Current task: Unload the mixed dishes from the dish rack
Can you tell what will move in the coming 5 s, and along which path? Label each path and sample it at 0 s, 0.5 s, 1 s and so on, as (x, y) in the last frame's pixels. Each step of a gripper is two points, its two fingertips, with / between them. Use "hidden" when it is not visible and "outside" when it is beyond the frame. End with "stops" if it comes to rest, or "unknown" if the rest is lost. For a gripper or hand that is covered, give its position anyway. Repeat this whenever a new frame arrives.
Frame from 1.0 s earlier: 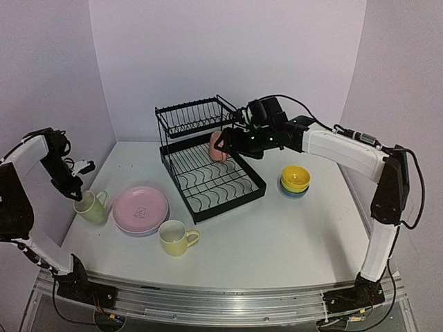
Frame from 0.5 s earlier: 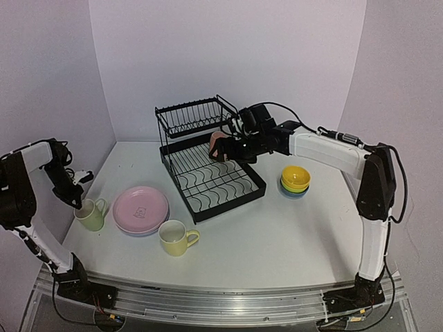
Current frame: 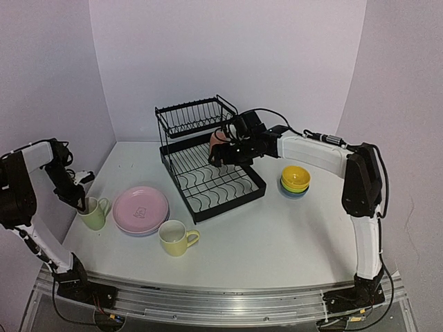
pink mug: (219, 147) (218, 145) (217, 145) (217, 145) (216, 144) (216, 146) (219, 153) (219, 163) (215, 164) stops
robot's left gripper: (78, 206)/(84, 209) (77, 172)/(89, 179) (104, 144)/(114, 156) (108, 144)/(118, 156) (109, 145)/(118, 156) (109, 144)/(118, 156) (123, 146)/(131, 161) (168, 148)/(172, 174) (192, 160)/(193, 182) (197, 149)/(199, 166) (200, 148)/(202, 158)
robot's right gripper: (211, 161)/(233, 160) (217, 155)/(231, 152) (217, 153)/(227, 151) (217, 159)/(225, 158) (213, 149)/(220, 148) (217, 152)/(218, 151) (221, 158)/(223, 158) (223, 163)/(224, 165) (221, 160)/(221, 162) (221, 156)/(221, 159) (220, 156)/(221, 158)

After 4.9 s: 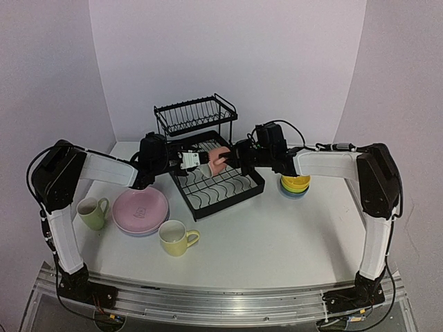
pink mug: (215, 162) (213, 160) (212, 162) (220, 163) (237, 209) (244, 239) (247, 244) stops
robot's left gripper: (200, 149)/(202, 160) (204, 149)/(205, 154) (206, 147)/(207, 149) (213, 153)/(213, 155) (237, 196)/(238, 197) (240, 238)/(240, 240) (241, 228)/(242, 238) (236, 203)/(238, 221) (140, 130)/(156, 139) (87, 163)/(113, 169) (82, 176)/(109, 179)
robot's right gripper: (221, 156)/(221, 159) (219, 155)/(219, 157) (220, 152)/(221, 160) (243, 140)/(249, 156) (285, 151)/(299, 161) (302, 175)/(318, 182) (303, 174)/(319, 181) (300, 178)/(316, 182) (312, 180)/(329, 182) (325, 208)/(343, 207) (327, 210)/(346, 209)

